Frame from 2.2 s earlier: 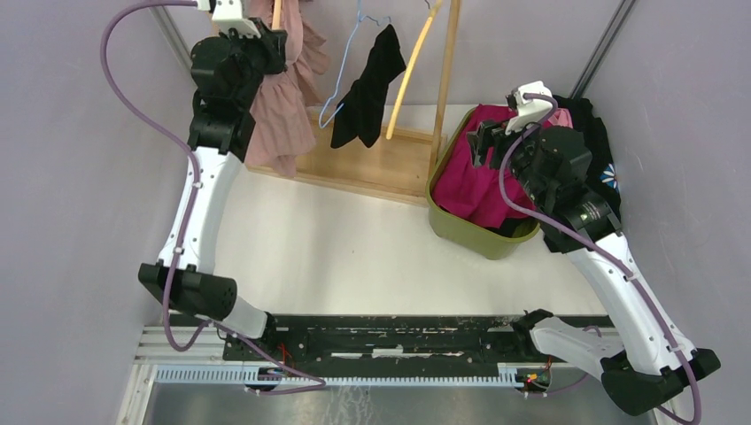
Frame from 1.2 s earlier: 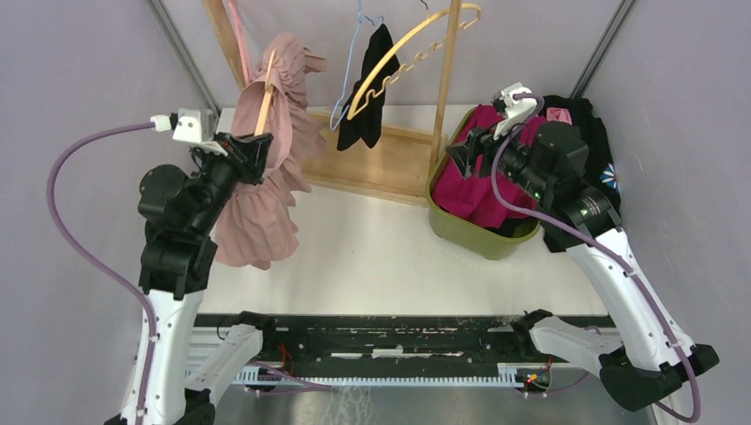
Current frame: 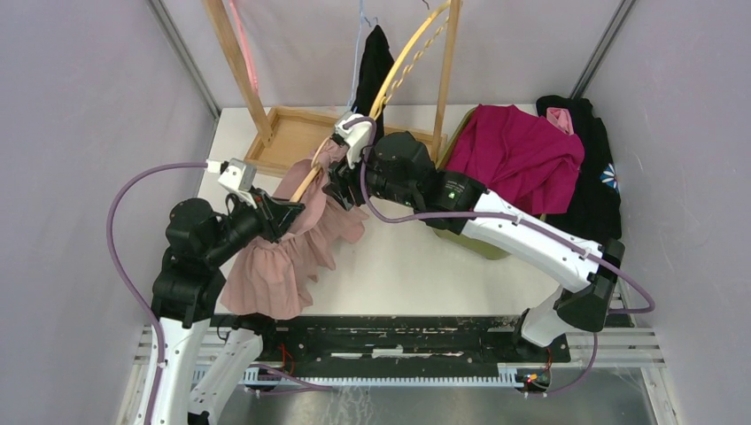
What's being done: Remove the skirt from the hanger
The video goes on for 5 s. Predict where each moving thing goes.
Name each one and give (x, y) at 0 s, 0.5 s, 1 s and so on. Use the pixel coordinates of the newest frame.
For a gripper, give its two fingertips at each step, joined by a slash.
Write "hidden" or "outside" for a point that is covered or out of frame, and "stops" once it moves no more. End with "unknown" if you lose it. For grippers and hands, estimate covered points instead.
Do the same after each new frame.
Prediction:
pink ruffled skirt: (293, 238) (290, 242) (290, 242) (293, 235) (300, 220) (307, 211) (303, 232) (304, 239) (300, 232) (310, 247) (326, 252)
light wooden hanger: (299, 195) (298, 197) (298, 198) (298, 192) (301, 179) (305, 172) (304, 192) (306, 198) (309, 195) (318, 212) (329, 227)
robot's left gripper: (300, 202)/(303, 203) (301, 204)/(303, 206) (299, 206)/(301, 207) (296, 205)/(299, 206) (305, 178)/(308, 179) (308, 176)/(310, 177) (308, 198)/(311, 200) (308, 204)/(310, 205) (306, 195)/(308, 197) (317, 222)/(318, 225) (325, 234)/(326, 238)
robot's right gripper: (323, 189)/(336, 173) (313, 189)/(327, 175) (326, 176)/(326, 176) (340, 162)/(340, 162) (327, 179)/(327, 179) (319, 184)/(319, 184) (321, 186)/(321, 186) (325, 186)/(325, 186) (353, 195)/(370, 170) (367, 192)/(382, 168) (389, 207)/(401, 182)

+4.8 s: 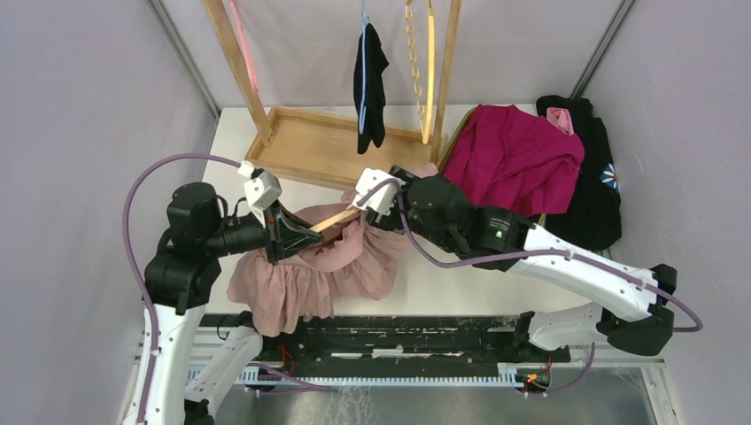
pink ruffled skirt: (319, 261) (330, 253) (333, 265) (339, 266) (339, 258) (354, 248) (357, 252) (361, 255) (362, 261) (347, 250) (339, 240)
light wooden hanger: (325, 225) (334, 226) (342, 223) (353, 217) (352, 207) (355, 206) (356, 206) (358, 211) (357, 217) (351, 197) (349, 187)
blue wire hanger: (365, 68) (356, 66) (356, 63) (350, 60) stops
robot's left gripper: (323, 232)/(324, 235) (328, 234)/(328, 237) (329, 228)/(330, 231) (331, 214)/(335, 232) (333, 205)/(336, 229) (340, 185)/(344, 203) (344, 186)/(348, 202) (354, 202)/(356, 215) (363, 227)/(363, 229) (356, 204)/(357, 206) (349, 192)/(350, 193)
robot's right gripper: (380, 204)/(392, 180) (383, 203)/(389, 189) (394, 211)/(394, 210) (393, 209)/(394, 207) (388, 205)/(388, 203) (390, 204)/(390, 202) (391, 204)/(392, 202) (393, 208)/(393, 206) (399, 212)/(399, 210) (395, 194)/(403, 178) (383, 177)/(402, 152)

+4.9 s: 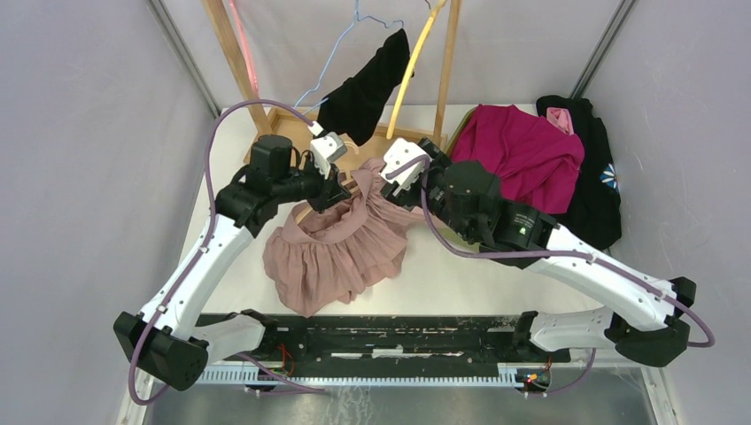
pink ruffled skirt: (338, 241) (343, 235) (340, 235) (334, 241) (331, 240) (326, 235) (324, 226) (323, 222) (320, 222) (314, 230) (327, 244)
light wooden hanger: (349, 187) (349, 186) (340, 191) (335, 199) (325, 207) (310, 207) (309, 198) (305, 197) (299, 196) (294, 178) (266, 142)
robot's left gripper: (349, 192)/(350, 194) (348, 190)/(349, 192) (342, 195)/(344, 196) (338, 194)/(340, 196) (336, 213)/(337, 215) (312, 213)/(314, 215) (309, 198)/(310, 200) (309, 202)/(310, 204) (303, 202)/(305, 204) (281, 193)/(283, 195) (291, 153)/(294, 155)
robot's right gripper: (388, 175)/(407, 150) (351, 202)/(365, 181) (360, 184)/(363, 180) (370, 169)/(370, 169) (380, 146)/(380, 146) (388, 139)/(388, 139) (400, 143)/(400, 143) (405, 132)/(405, 132) (402, 134)/(402, 134) (393, 148)/(393, 148) (387, 183)/(387, 183)

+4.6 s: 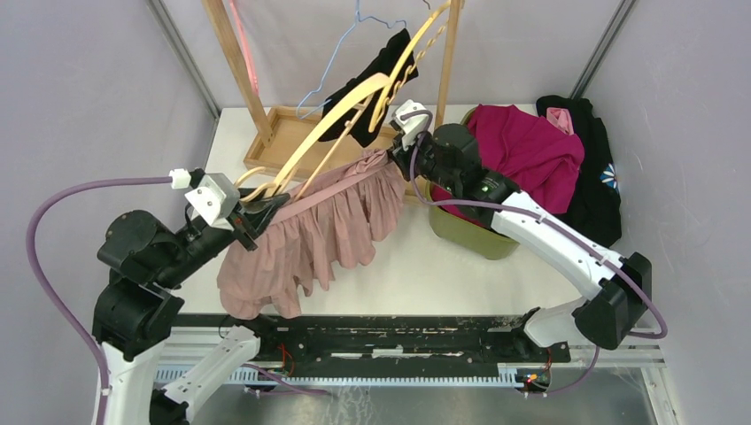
pink ruffled skirt: (312, 232) (332, 248) (352, 264) (385, 254) (414, 244) (421, 244) (421, 242) (423, 239) (424, 233) (436, 223) (460, 196)
light wooden hanger: (293, 171) (256, 131) (219, 91) (258, 68) (269, 81) (274, 104) (291, 93) (295, 61) (300, 39) (309, 27) (318, 15)
robot's left gripper: (282, 188)/(284, 190) (290, 137)/(292, 138) (232, 112)/(235, 114) (278, 55)/(281, 56) (273, 85)/(276, 86) (270, 99)/(273, 99) (290, 74)/(293, 75) (305, 60)/(308, 60) (310, 28)/(312, 29) (317, 17)/(319, 17) (322, 6)/(324, 7)
robot's right gripper: (391, 149)/(391, 149) (379, 202)/(379, 202) (379, 214)/(379, 214) (413, 179)/(413, 179) (432, 164)/(432, 164) (430, 166)/(430, 166) (437, 163)/(437, 163) (443, 153)/(443, 153) (447, 145)/(447, 145) (461, 137)/(461, 137) (503, 93)/(503, 93)

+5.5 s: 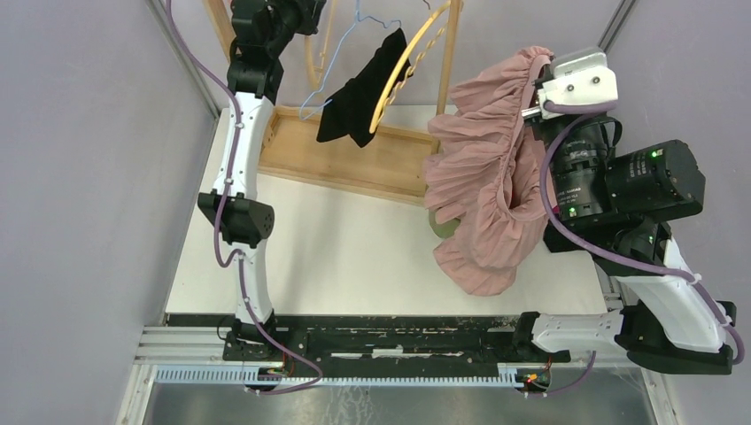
pink ruffled skirt: (490, 173) (496, 174) (500, 182) (500, 183) (500, 185) (480, 159) (481, 131) (510, 113) (488, 159) stops
light wooden hanger: (317, 12) (324, 11) (320, 18) (311, 28) (303, 37) (312, 38) (319, 38) (321, 38) (317, 42) stops
blue wire hanger: (351, 61) (354, 61) (351, 61) (351, 62) (351, 62) (356, 64) (360, 66) stops
robot's left gripper: outside outside (321, 1)/(325, 1) (306, 14)/(335, 19) outside (266, 8)/(304, 18) (252, 33)/(292, 48) (255, 46)/(294, 60) (267, 48)/(303, 64) (286, 45)/(314, 65) (346, 52)/(368, 64)
robot's right gripper: (547, 53)/(547, 53) (557, 59)/(557, 59) (566, 69)/(566, 69) (569, 74)/(569, 74) (550, 72)/(550, 72) (531, 27)/(531, 27) outside outside (498, 130)/(498, 130) (484, 114)/(505, 112) (489, 109)/(512, 106)

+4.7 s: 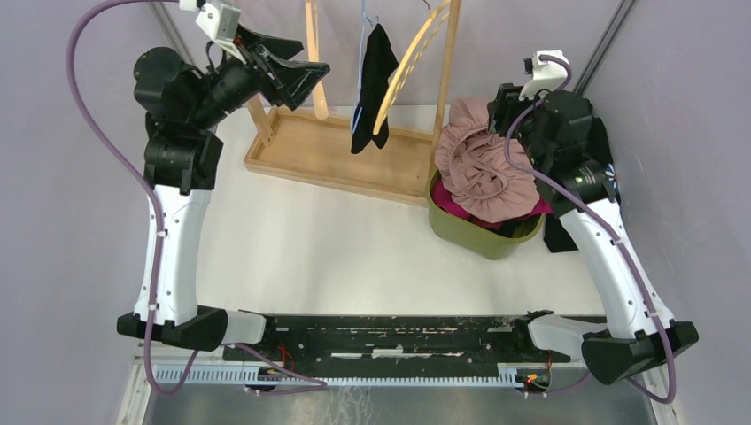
light wooden hanger: (313, 41) (311, 40) (307, 38) (306, 38) (303, 36) (301, 35) (301, 35) (299, 35) (304, 37) (301, 38) (295, 38)
blue wire hanger: (363, 67) (361, 66) (359, 63) (360, 60) (353, 46) (343, 72) (326, 93) (319, 117) (307, 123) (305, 125) (321, 126)
black garment: (374, 89) (369, 89) (370, 88) (378, 84) (371, 73) (361, 102) (344, 121) (337, 144) (330, 145) (333, 147) (362, 151)
robot's left gripper: (304, 44)/(328, 64) (352, 59)/(375, 66) (362, 50)/(378, 55) (363, 52)/(363, 52) (352, 37)/(352, 37) (352, 52)/(352, 52) (321, 83)/(321, 83) (320, 110)/(320, 110) (304, 113)/(304, 113) (304, 117)/(304, 117) (313, 120)/(313, 120)
robot's right gripper: (491, 103)/(514, 101) (487, 112)/(509, 110) (488, 114)/(510, 111) (494, 115)/(507, 114) (490, 130)/(495, 129) (489, 136)/(493, 135) (421, 170)/(430, 164) (349, 203)/(357, 192) (319, 181)/(330, 168) (330, 166)/(330, 166) (409, 120)/(409, 120)

